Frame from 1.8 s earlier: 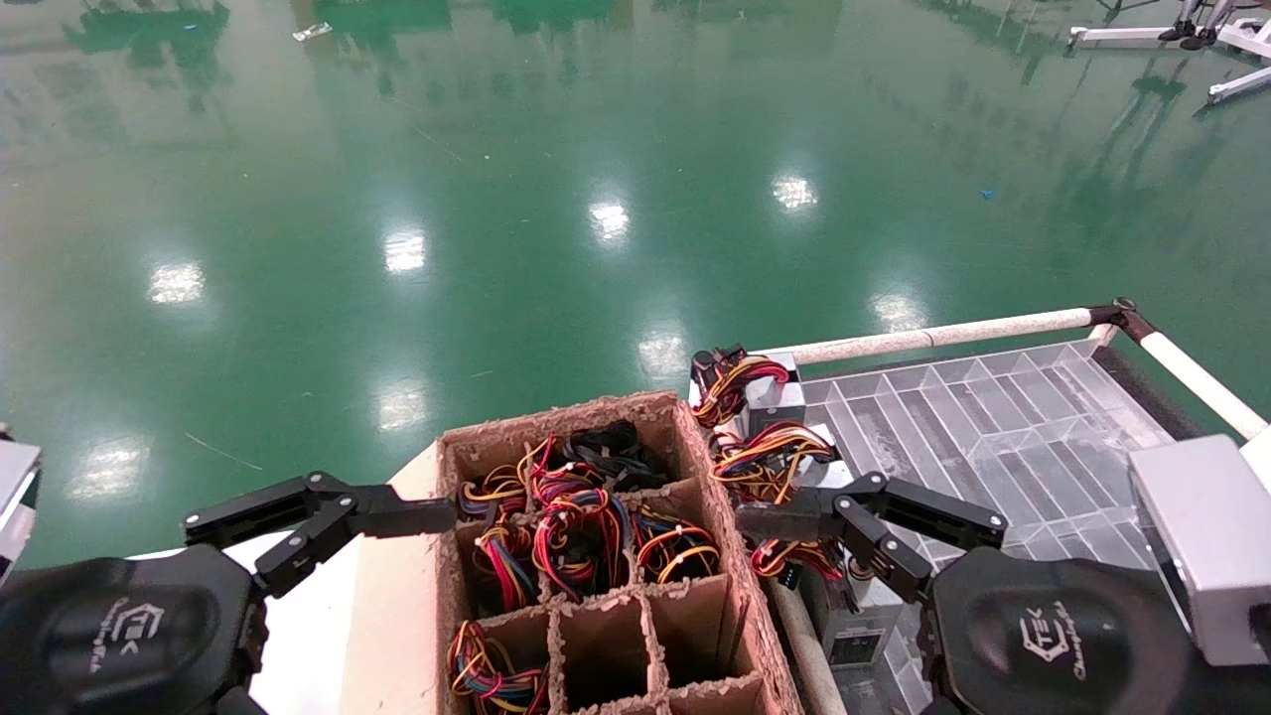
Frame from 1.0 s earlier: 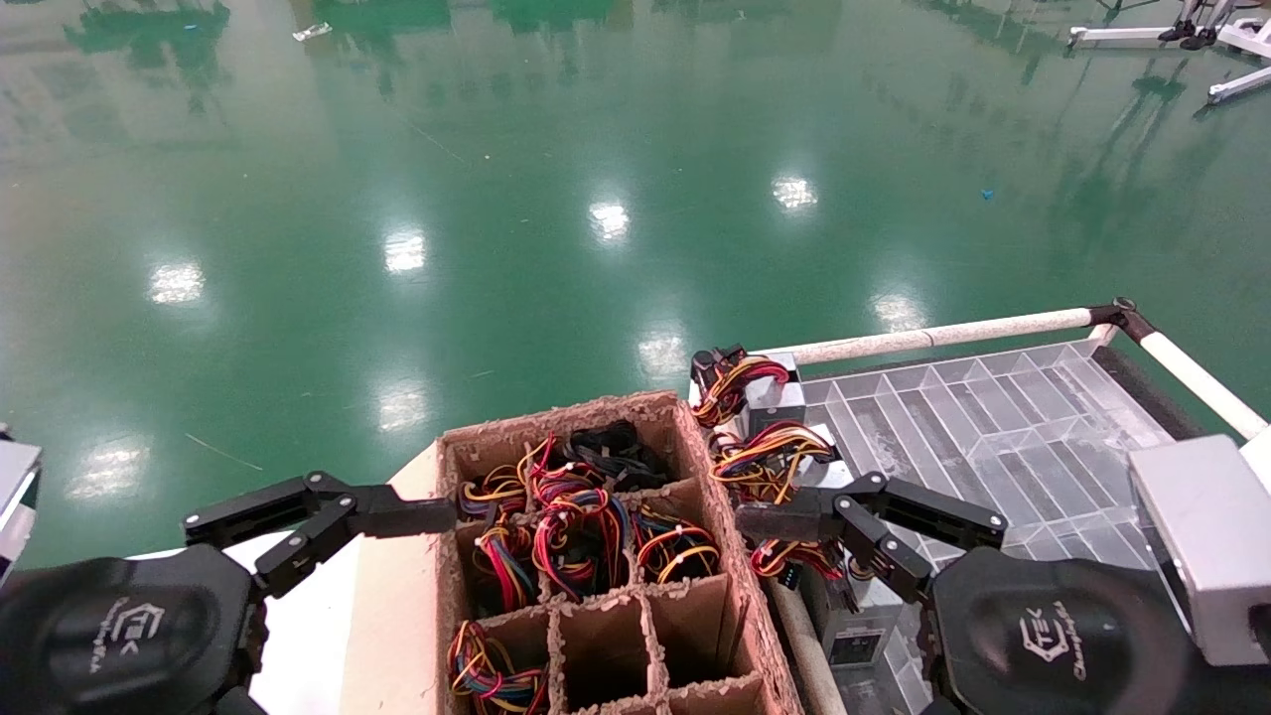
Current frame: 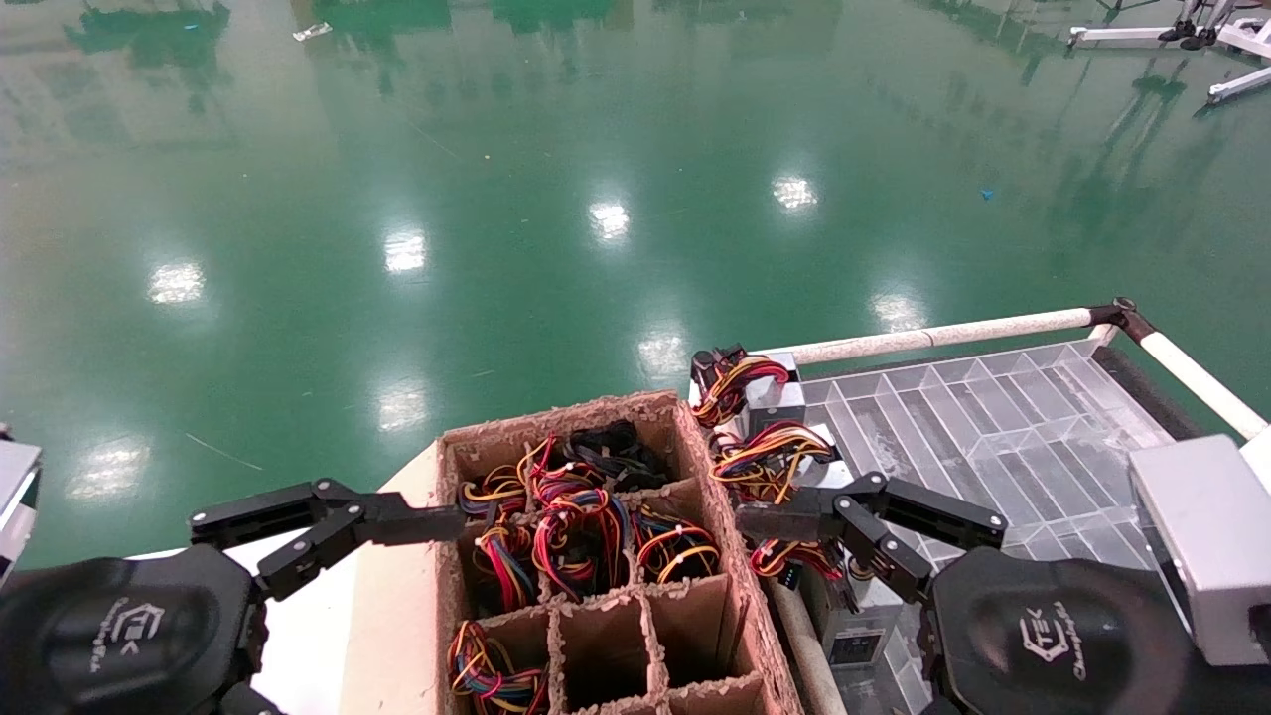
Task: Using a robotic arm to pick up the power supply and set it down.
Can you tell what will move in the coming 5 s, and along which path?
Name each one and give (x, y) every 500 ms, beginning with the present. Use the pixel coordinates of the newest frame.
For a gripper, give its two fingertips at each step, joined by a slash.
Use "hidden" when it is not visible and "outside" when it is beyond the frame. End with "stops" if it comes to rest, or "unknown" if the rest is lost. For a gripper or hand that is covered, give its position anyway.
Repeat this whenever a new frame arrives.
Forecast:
power supply with coloured cables: hidden hidden hidden hidden hidden hidden hidden hidden hidden (783, 585) (903, 598)
robot's left gripper: outside/(457, 518) (473, 691)/(474, 541) (489, 636)/(488, 581) (491, 615)/(491, 600) (490, 630)/(489, 587) (479, 677)/(479, 550) outside/(460, 521) outside/(452, 514) stops
robot's right gripper: outside/(750, 568) outside/(748, 583) outside/(736, 697) outside outside outside outside outside (742, 642)/(742, 634) (938, 483)/(938, 475) (1161, 460)/(1161, 453)

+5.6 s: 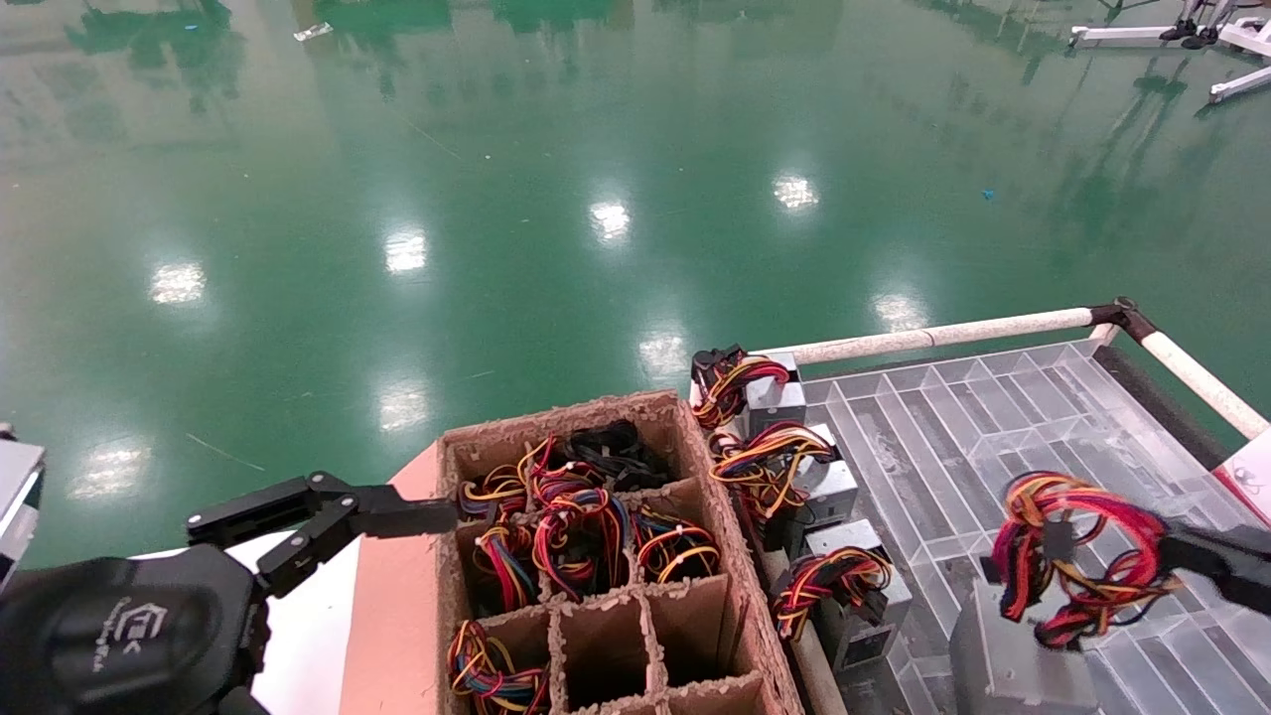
power supply with coloured cables: (1047, 614) (996, 624) (946, 634) (896, 643) (886, 675) (927, 665) (961, 665) (931, 684) (914, 695) stops
robot's right gripper: (1155, 547)/(1156, 541) (1058, 582)/(1058, 576) (1003, 615)/(1003, 609) (974, 620)/(975, 614) (956, 670)/(956, 663) (1003, 658)/(1004, 652) (1035, 652)/(1036, 646) (1033, 662)/(1036, 637) (1022, 687)/(1025, 611) outside/(1011, 590) outside/(933, 586)

